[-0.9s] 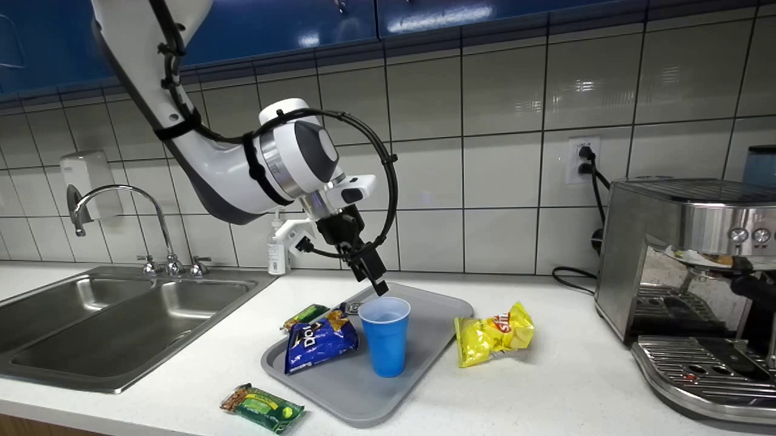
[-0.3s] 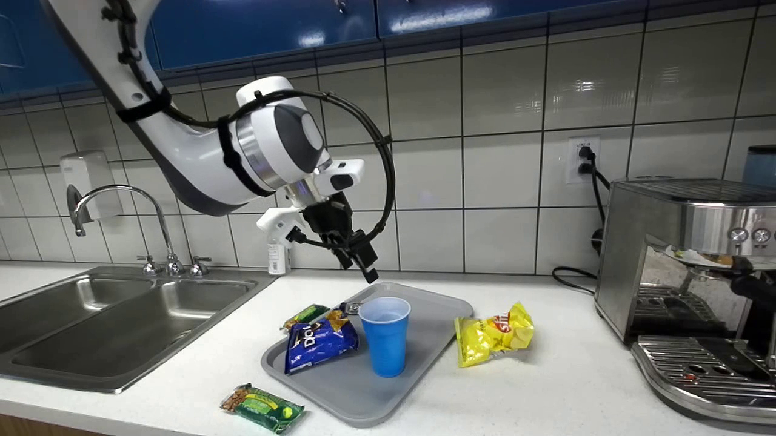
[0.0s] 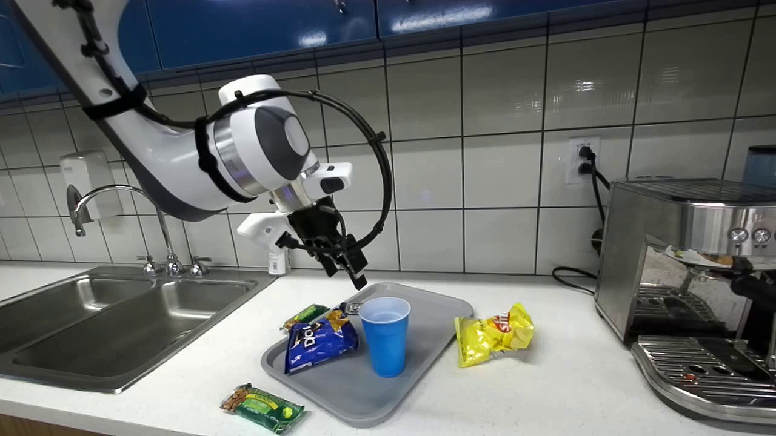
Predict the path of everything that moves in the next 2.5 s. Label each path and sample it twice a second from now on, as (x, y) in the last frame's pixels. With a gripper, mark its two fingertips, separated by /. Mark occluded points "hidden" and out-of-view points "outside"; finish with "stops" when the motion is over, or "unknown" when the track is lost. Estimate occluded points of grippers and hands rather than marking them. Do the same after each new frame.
gripper: (362, 285)/(333, 275) (341, 295)/(307, 286) (321, 303)/(284, 293) (314, 305)/(275, 296) stops

